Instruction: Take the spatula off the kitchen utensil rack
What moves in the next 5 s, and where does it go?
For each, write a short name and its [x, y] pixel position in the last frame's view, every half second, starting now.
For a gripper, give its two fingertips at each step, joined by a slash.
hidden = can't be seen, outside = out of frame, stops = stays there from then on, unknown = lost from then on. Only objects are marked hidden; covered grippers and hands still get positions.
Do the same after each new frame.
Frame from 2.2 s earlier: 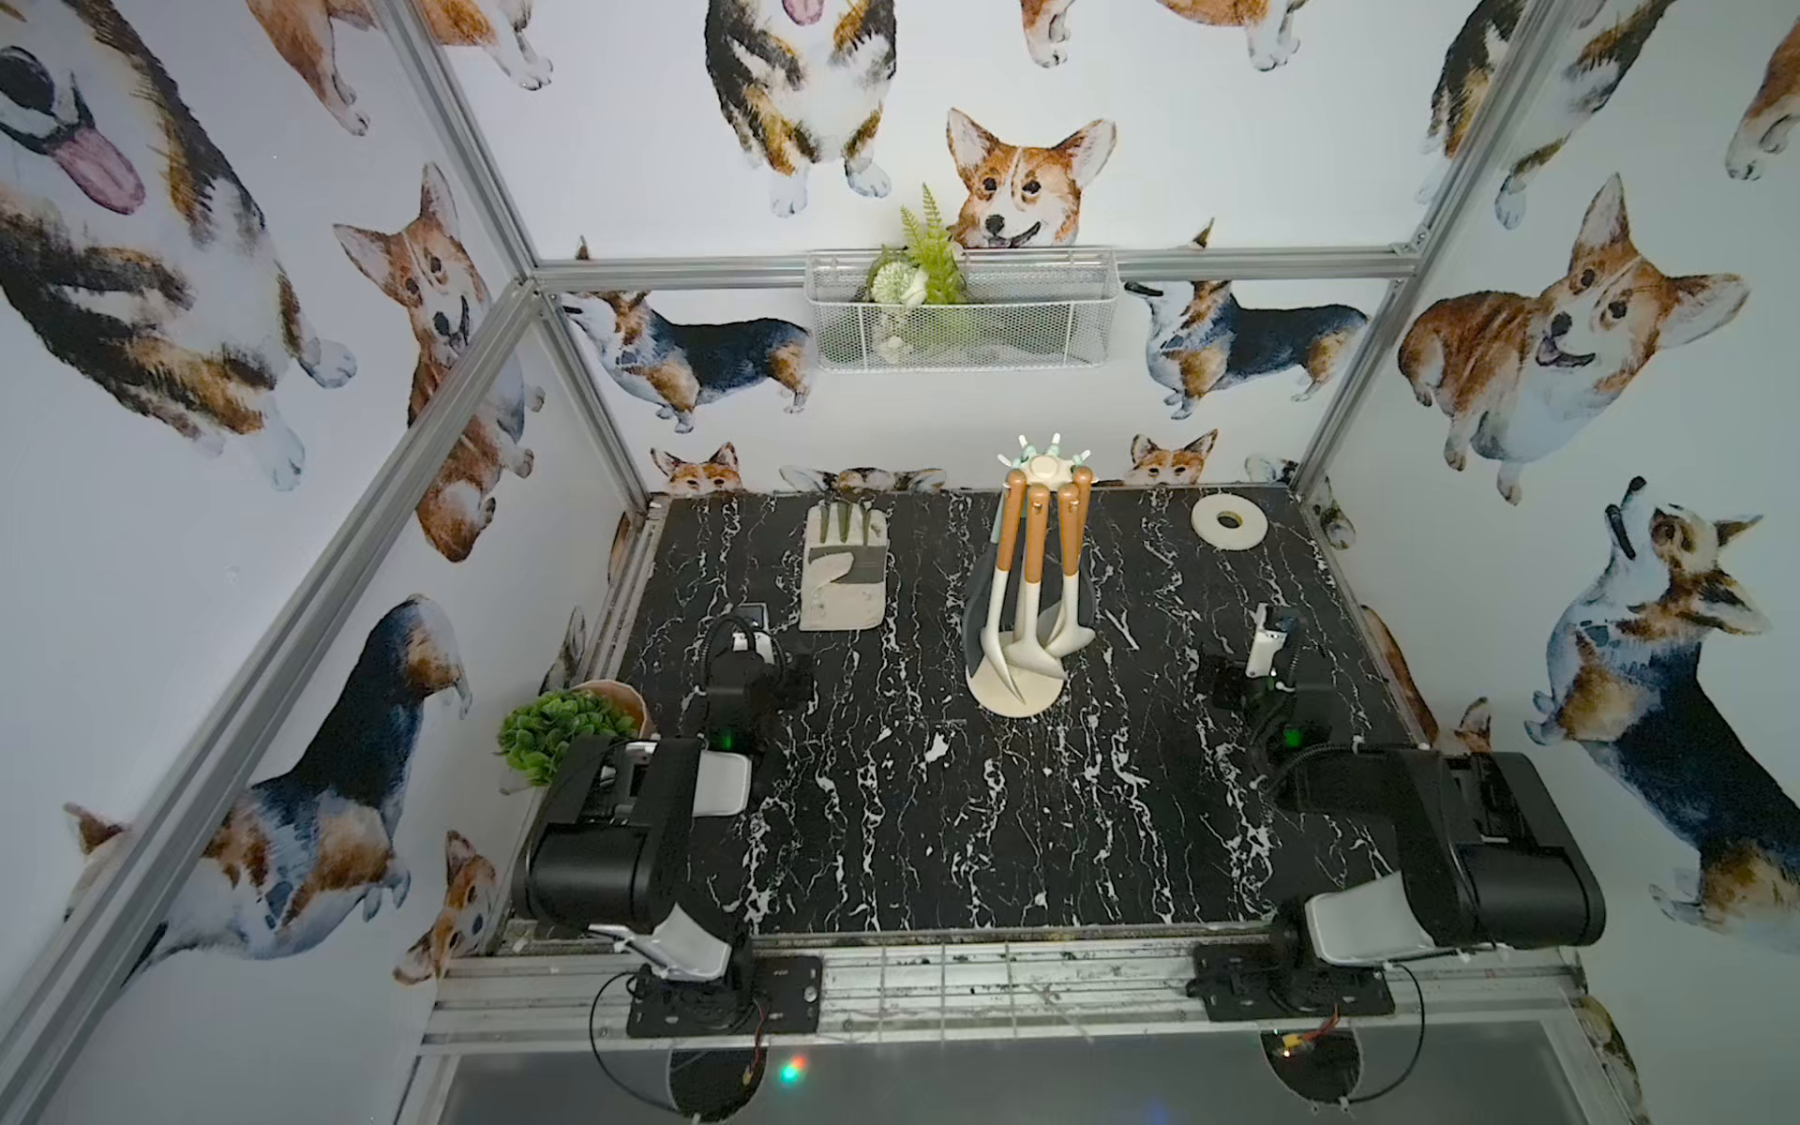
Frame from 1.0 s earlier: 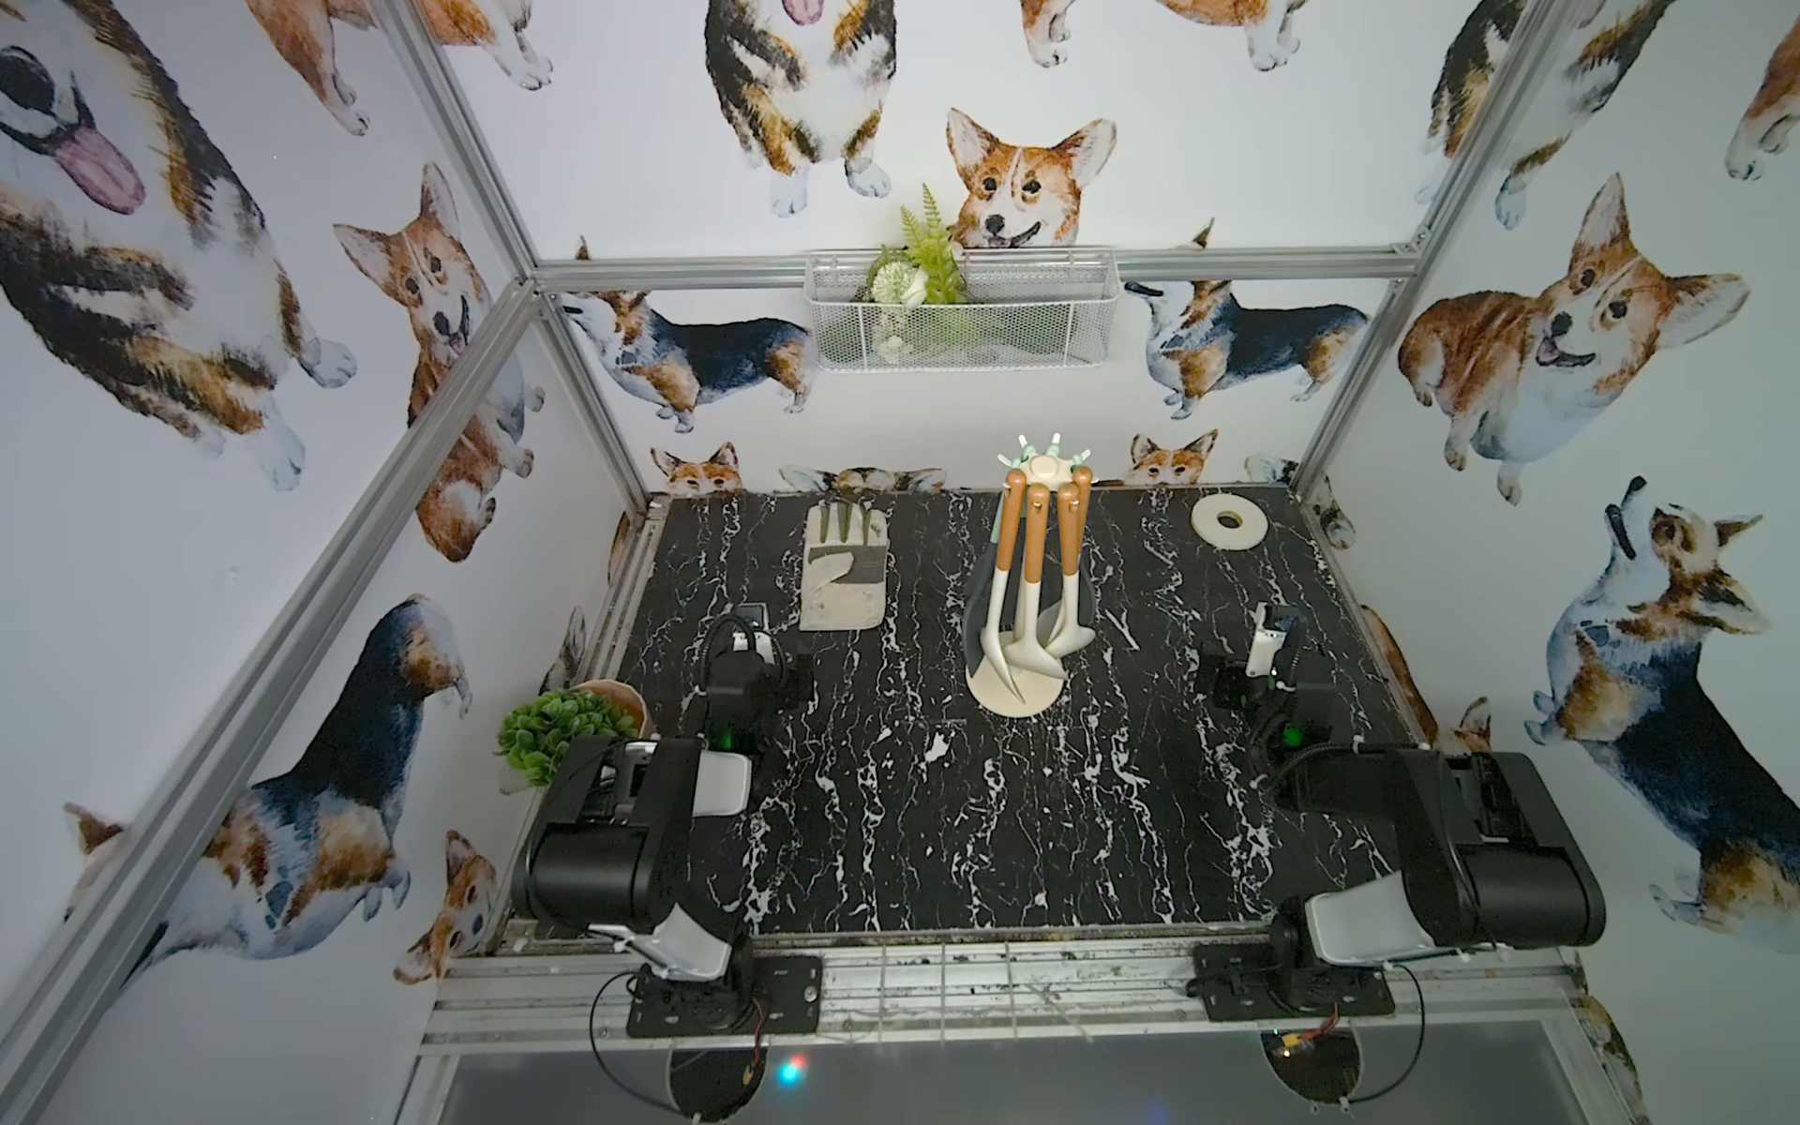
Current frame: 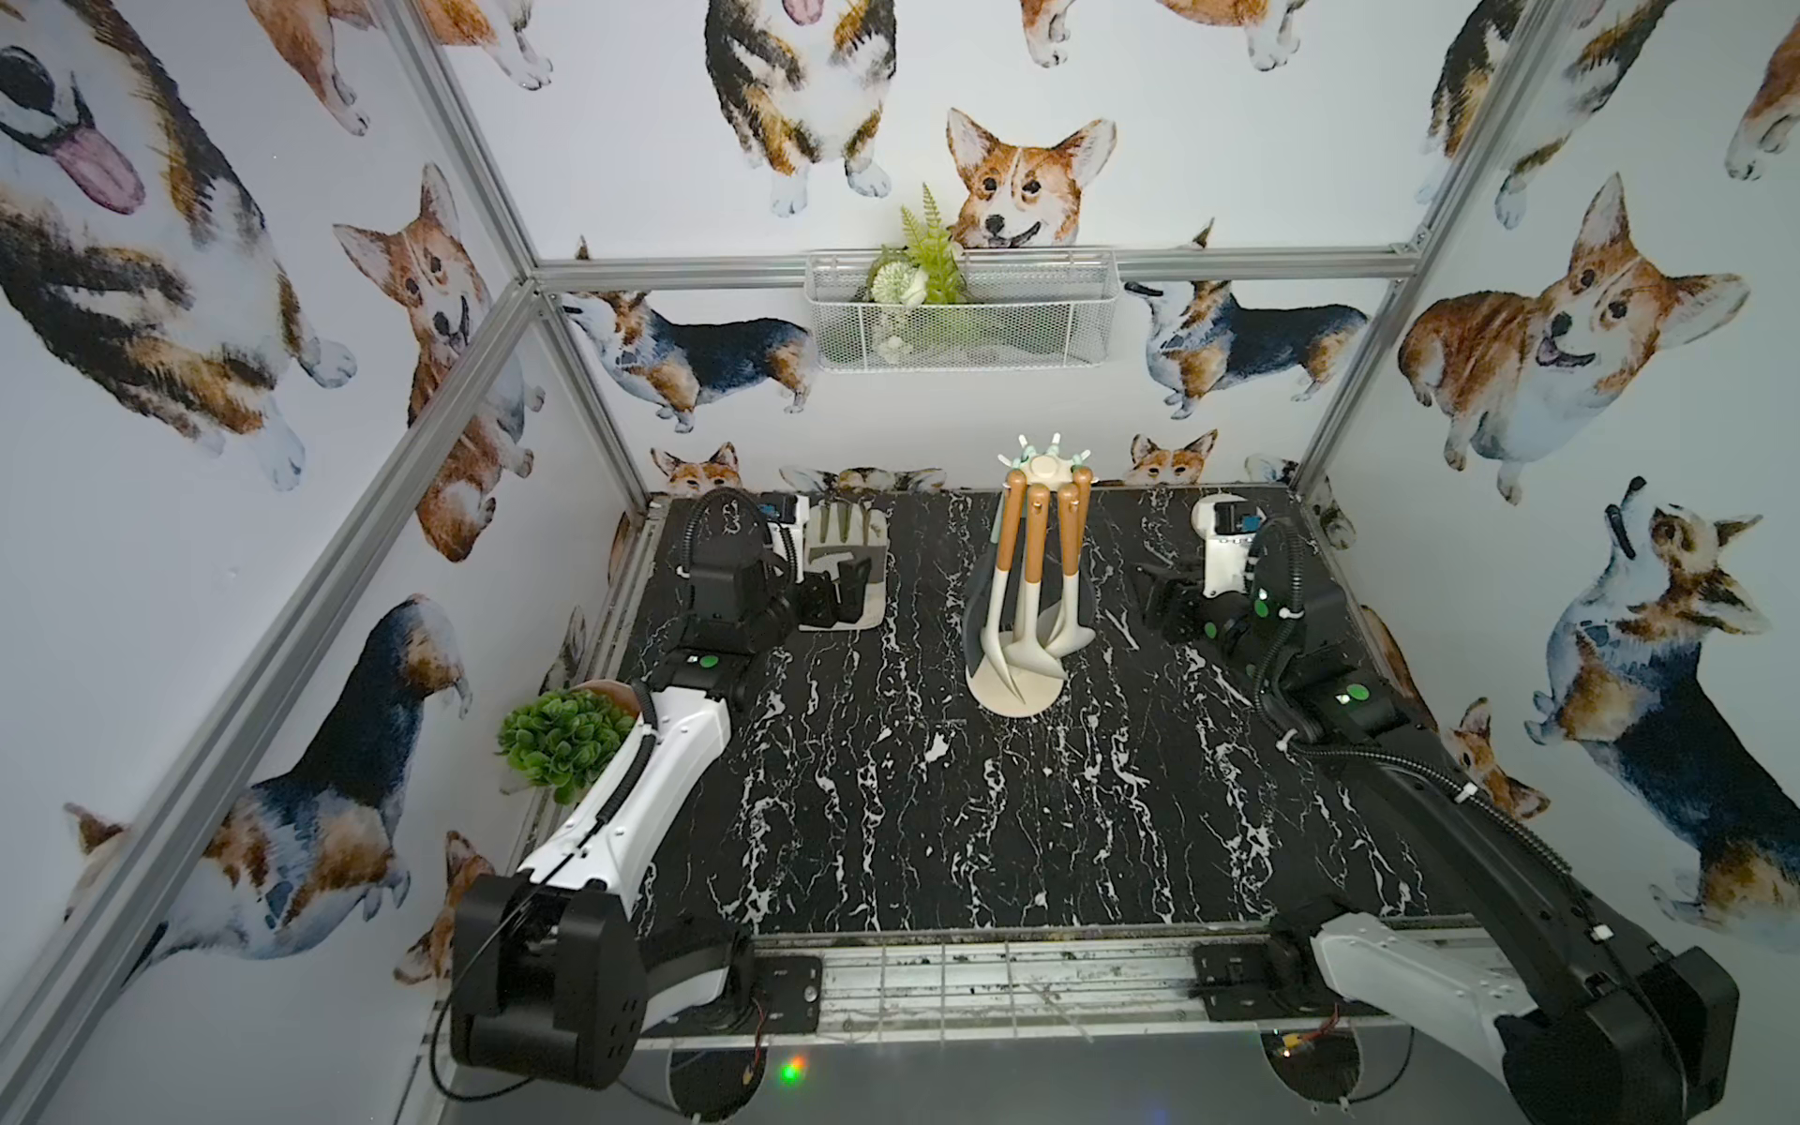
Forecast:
cream spatula with wooden handle: [1069, 574] [1071, 571] [1073, 568] [1074, 565] [1076, 561] [1078, 557] [1084, 562] [1097, 571] [1149, 595] [1197, 622] [1172, 642]
cream spatula with wooden handle: [1032, 585] [1038, 583] [1043, 581] [1049, 579] [1050, 578] [1051, 577] [1053, 578] [1061, 579] [1056, 619] [1029, 685] [950, 794]
left gripper: [866, 571]/[861, 610] [908, 594]/[901, 630] [949, 618]/[941, 650] [990, 641]/[982, 669] [991, 641]/[982, 668] [992, 641]/[982, 667] [994, 641]/[983, 667] [993, 641]/[984, 667] [996, 645]/[984, 668] [1000, 649]/[986, 669] [1011, 651]/[1005, 680]
right gripper: [1147, 577]/[1147, 616] [1122, 584]/[1123, 619] [1097, 592]/[1099, 622] [1072, 599]/[1074, 624] [1070, 590]/[1073, 614] [1068, 581]/[1072, 604] [1069, 575]/[1074, 598] [1083, 568]/[1088, 590] [1139, 593]/[1145, 616] [1191, 623]/[1196, 645] [1165, 633]/[1170, 652]

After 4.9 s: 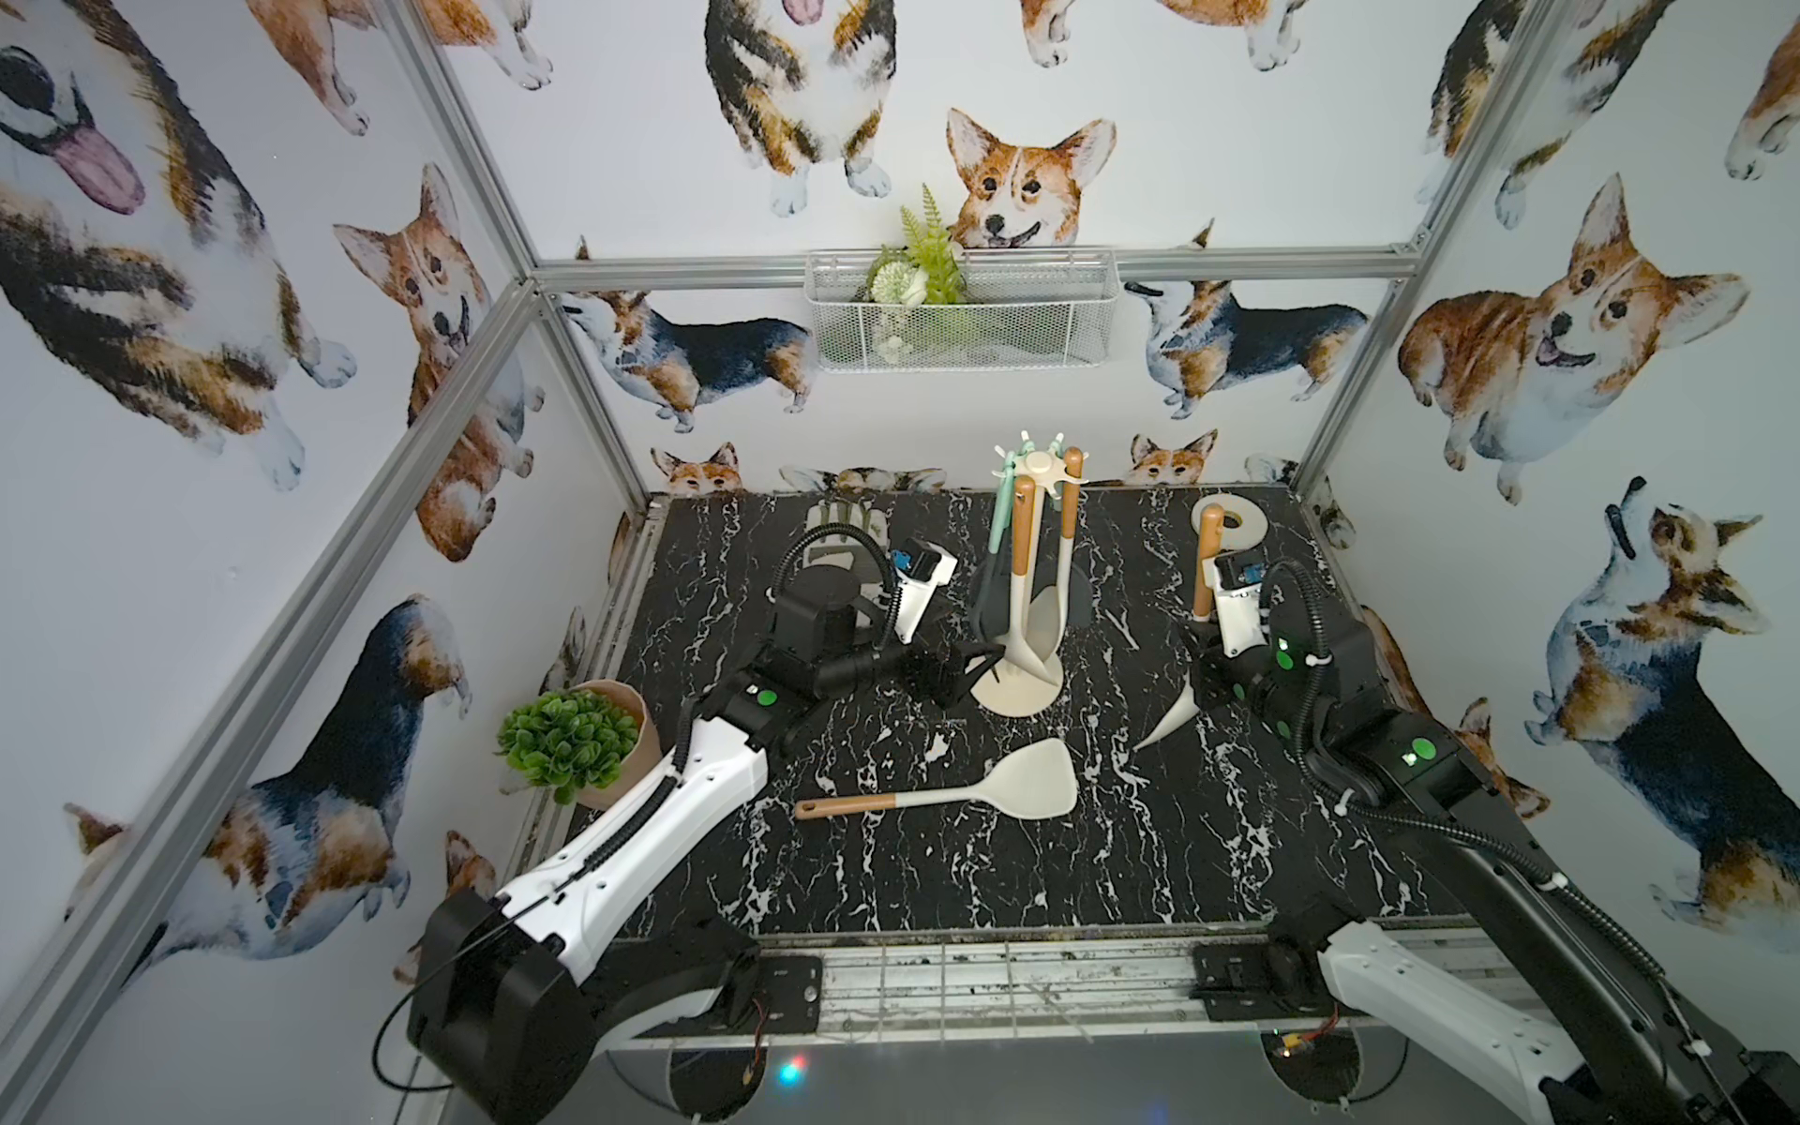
cream spatula with wooden handle: [1192, 636] [1088, 669] [1058, 665] [983, 667] [863, 672] [791, 688] [754, 709] [748, 723] stops
left gripper: [1004, 647]/[993, 669] [1038, 669]/[1052, 723] [1061, 669]/[1061, 699] [990, 676]/[993, 689] [863, 678]/[877, 683] [783, 682]/[800, 685] [751, 706]/[771, 709] [745, 717]/[765, 720] [745, 723]/[765, 726] [742, 714]/[771, 717] [742, 704]/[779, 707]
right gripper: [1184, 630]/[1190, 650] [1088, 647]/[1091, 664] [1063, 640]/[1066, 659] [1055, 640]/[1049, 673] [1055, 647]/[1035, 689] [1043, 710]/[1052, 744] [993, 765]/[1018, 802] [939, 779]/[967, 816] [920, 799]/[945, 830] [908, 802]/[925, 827] [908, 799]/[918, 821]

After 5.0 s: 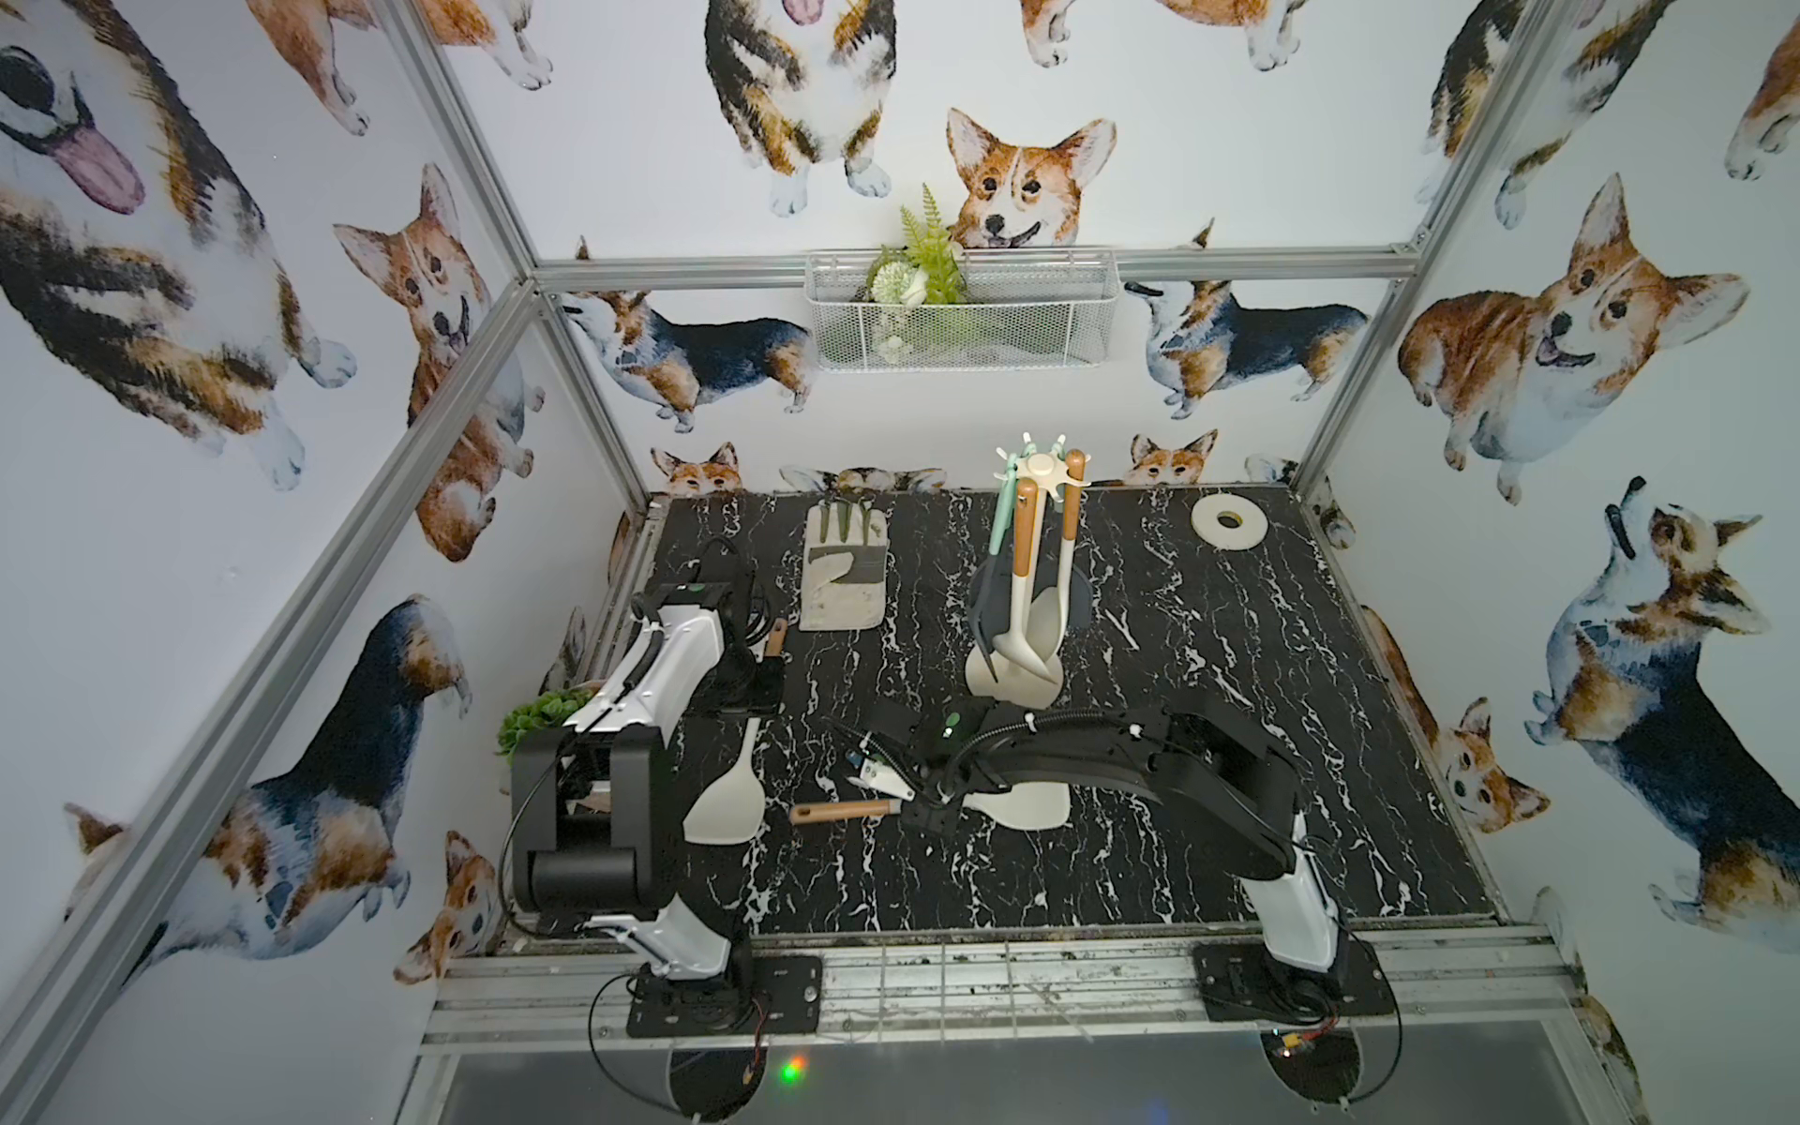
cream spatula with wooden handle: [942, 807] [965, 782] [965, 717] [947, 693] [940, 681] [943, 658] [987, 630] [984, 627] [872, 661] [838, 720] [824, 737]
left gripper: [742, 706]/[779, 709] [737, 681]/[776, 683] [900, 633]/[903, 669] [907, 593]/[914, 625] [906, 569]/[914, 598] [920, 561]/[928, 586] [965, 610]/[953, 647] [993, 613]/[984, 638] [869, 655]/[886, 658] [835, 697]/[855, 703] [821, 712]/[841, 714]
right gripper: [906, 802]/[917, 824] [939, 765]/[934, 785] [951, 695]/[942, 717] [968, 673]/[975, 711] [958, 733]/[1007, 763] [950, 747]/[1007, 773] [973, 714]/[1007, 759] [970, 712]/[1007, 757] [982, 700]/[1024, 751] [1027, 689]/[1057, 734] [1024, 686]/[1055, 731]

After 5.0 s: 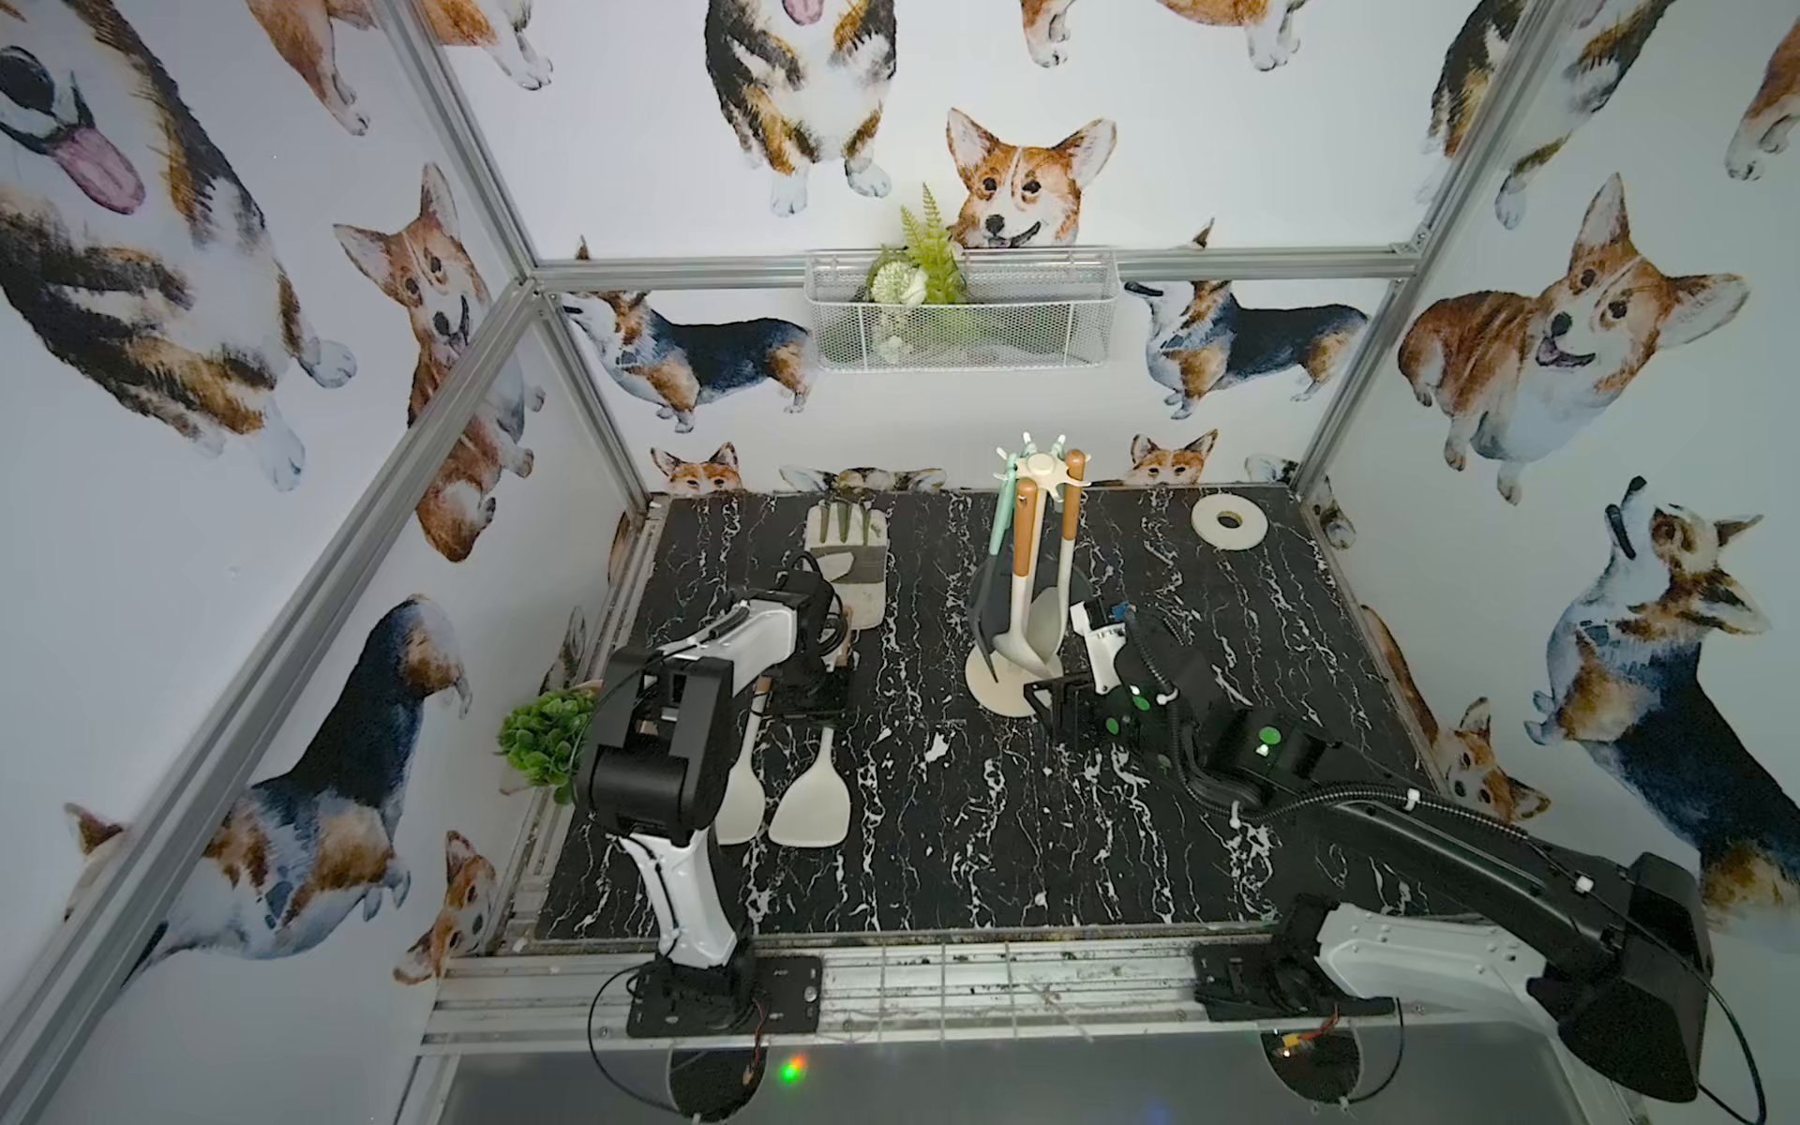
cream spatula with wooden handle: [1057, 557] [1057, 557] [1057, 557] [1057, 557] [1057, 557] [1057, 557] [1065, 557] [1076, 558] [1090, 566] [1132, 611] [1101, 649]
left gripper: [821, 712]/[841, 714] [821, 712]/[841, 714] [819, 706]/[844, 709] [843, 654]/[858, 675] [909, 609]/[902, 647] [964, 607]/[950, 646] [967, 615]/[953, 654] [967, 620]/[953, 659] [966, 622]/[953, 661] [972, 630]/[960, 669] [1059, 685]/[1039, 724]
right gripper: [1024, 686]/[1055, 731] [1021, 686]/[1052, 731] [1034, 676]/[1065, 723] [1075, 641]/[1094, 687] [1087, 593]/[1098, 634] [1058, 562]/[1069, 595] [1059, 553]/[1066, 578] [1072, 551]/[1078, 574] [1090, 556]/[1095, 578] [1130, 593]/[1135, 612] [1108, 624]/[1111, 645]

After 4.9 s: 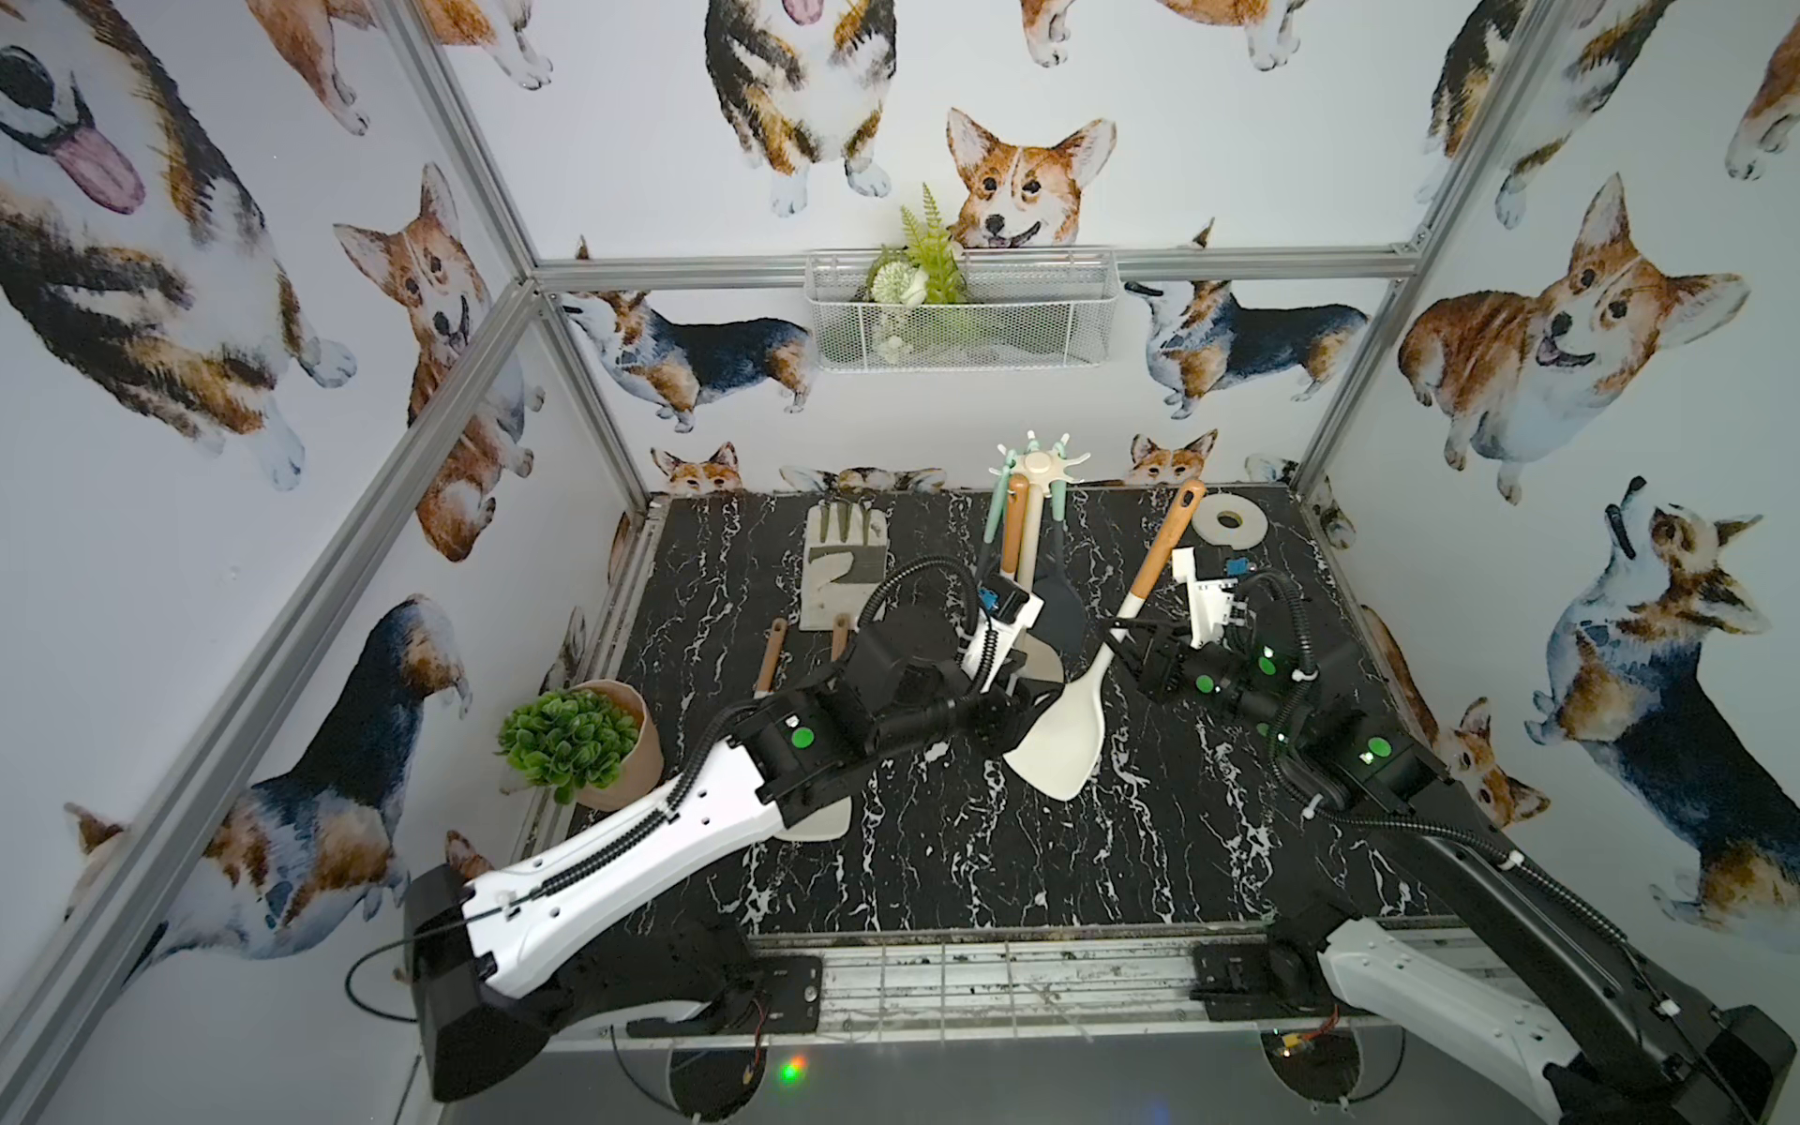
cream spatula with wooden handle: [1102, 650] [1090, 646] [1077, 642] [903, 590] [876, 662] [920, 723] [914, 737] [911, 731] [906, 726] [893, 731] [889, 731]
left gripper: [1057, 686]/[1038, 726] [1065, 677]/[1048, 710] [1073, 668]/[1058, 695] [899, 628]/[910, 638] [866, 675]/[885, 678] [908, 728]/[931, 731] [903, 742]/[925, 745] [900, 737]/[922, 740] [893, 732]/[920, 735] [879, 731]/[910, 732] [870, 707]/[904, 707]
right gripper: [1108, 624]/[1111, 644] [1109, 618]/[1112, 650] [1111, 612]/[1114, 657] [1113, 610]/[1114, 656] [1089, 619]/[1091, 664] [1072, 627]/[1080, 672] stops

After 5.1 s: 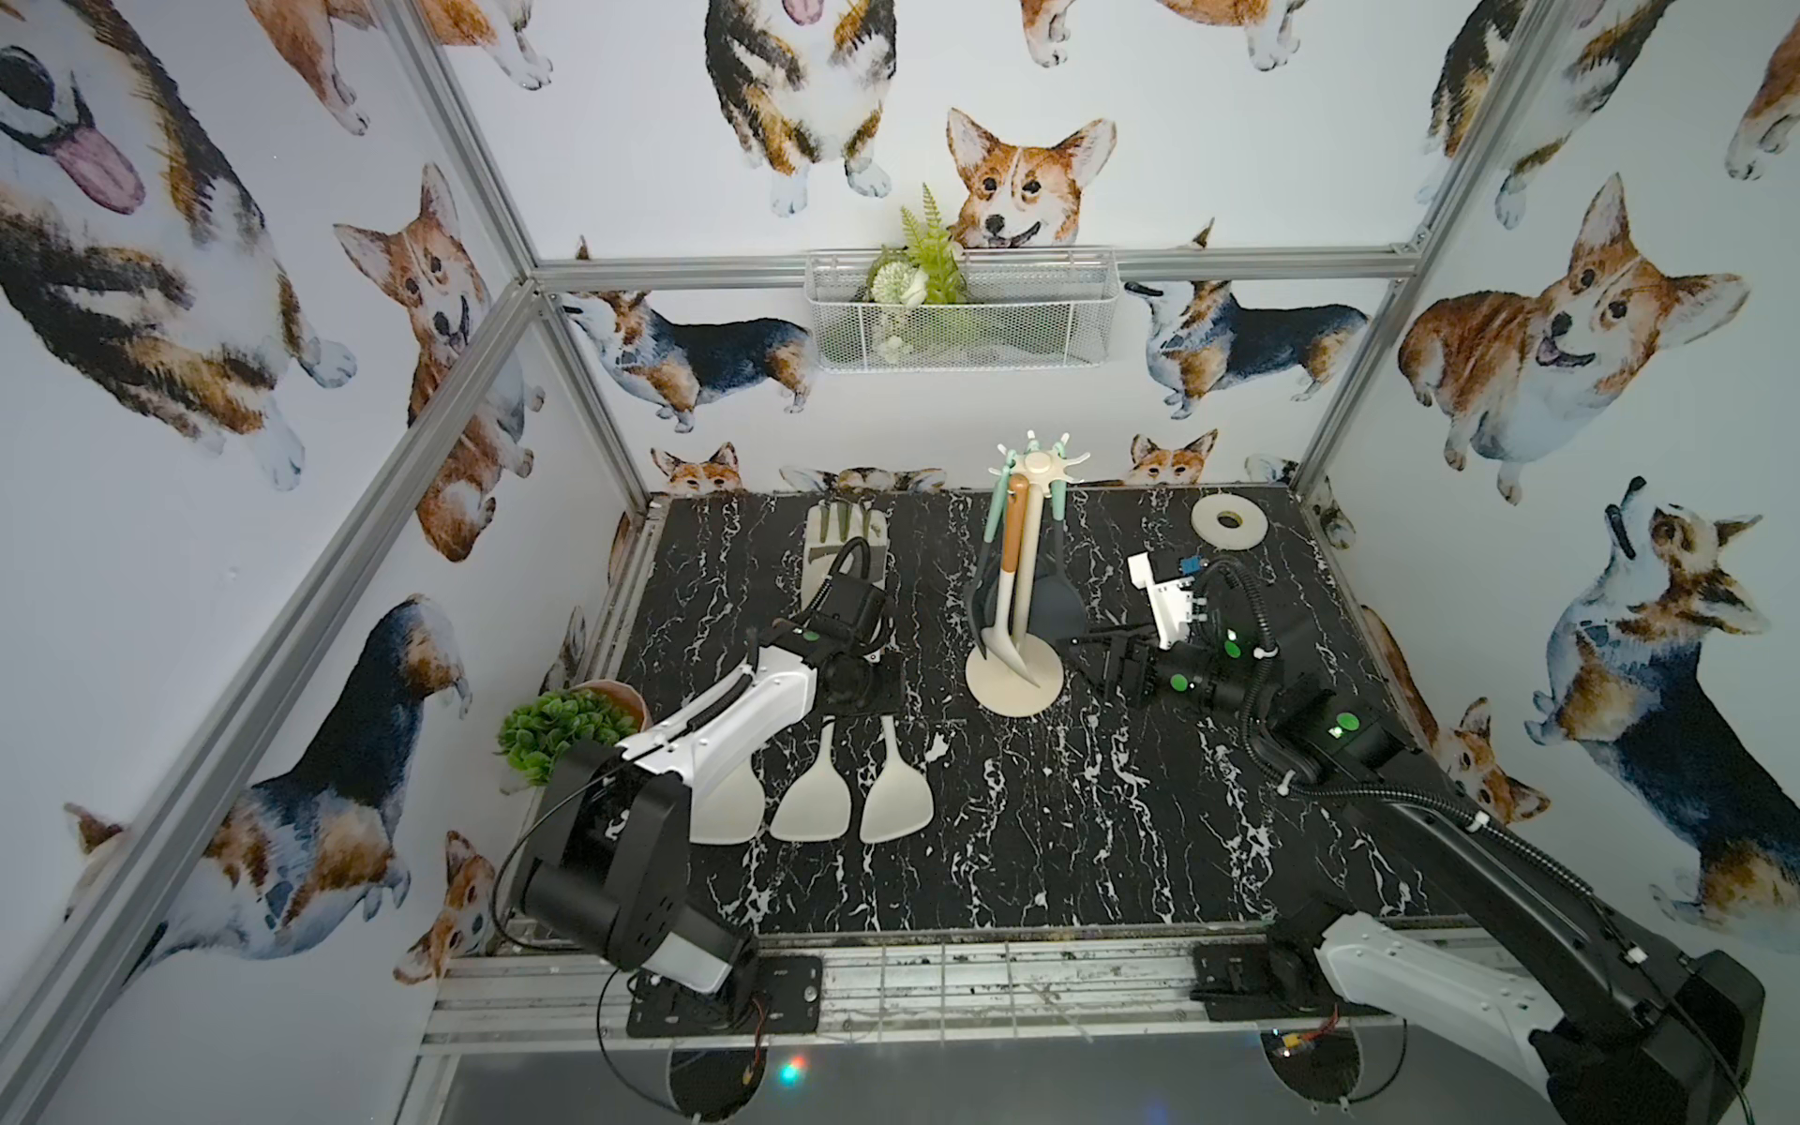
cream spatula with wooden handle: [1007, 579] [1007, 579] [1007, 579] [1007, 579] [1007, 579] [1007, 579] [1008, 579] [1014, 579] [1011, 583] [997, 591] [982, 614]
left gripper: [869, 703]/[903, 703] [872, 689]/[903, 689] [879, 687]/[907, 687] [877, 675]/[910, 675] [885, 635]/[911, 640] [977, 611]/[968, 648] [1019, 592]/[1007, 614] [1023, 584]/[1011, 602] [1022, 587]/[1010, 603] [1006, 599]/[994, 616] [991, 617]/[980, 632]

